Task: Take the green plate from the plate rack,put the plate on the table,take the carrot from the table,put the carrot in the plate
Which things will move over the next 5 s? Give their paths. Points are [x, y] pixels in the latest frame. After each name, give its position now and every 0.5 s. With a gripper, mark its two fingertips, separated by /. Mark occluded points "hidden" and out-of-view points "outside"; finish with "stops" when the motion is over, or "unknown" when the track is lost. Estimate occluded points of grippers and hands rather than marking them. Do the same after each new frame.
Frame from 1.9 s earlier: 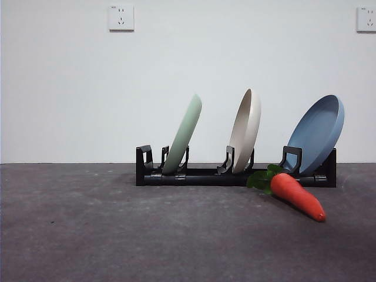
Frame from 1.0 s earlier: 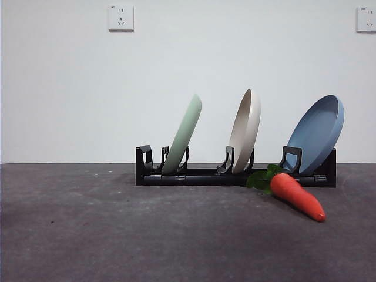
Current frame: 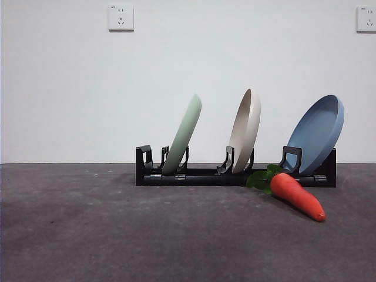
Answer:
green plate: [182, 134] [182, 134] [182, 134] [182, 134] [182, 134] [182, 130] [169, 56] [161, 59] [175, 171] [181, 202] [181, 203]
left gripper: outside outside [160, 62]/[194, 49] [174, 94]/[208, 86] [186, 115]/[209, 113] [187, 110]/[197, 112] [173, 25]/[182, 27] [176, 41]/[182, 47] [184, 169]/[189, 180] [187, 206]/[199, 234] [182, 38]/[225, 33]

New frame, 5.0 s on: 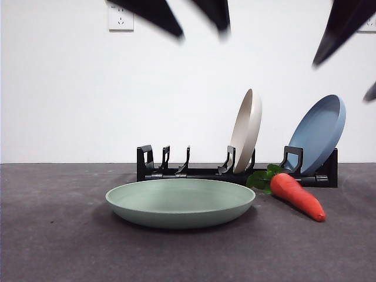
orange carrot with green leaves: [288, 192] [288, 192] [293, 189] [211, 128] [180, 189] [177, 190] stops
right gripper: [314, 65]/[364, 100] [270, 174]/[318, 175] [281, 192]/[302, 185] [202, 130]/[224, 128] [174, 193]/[197, 187] [219, 77]/[271, 107] outside outside outside outside outside

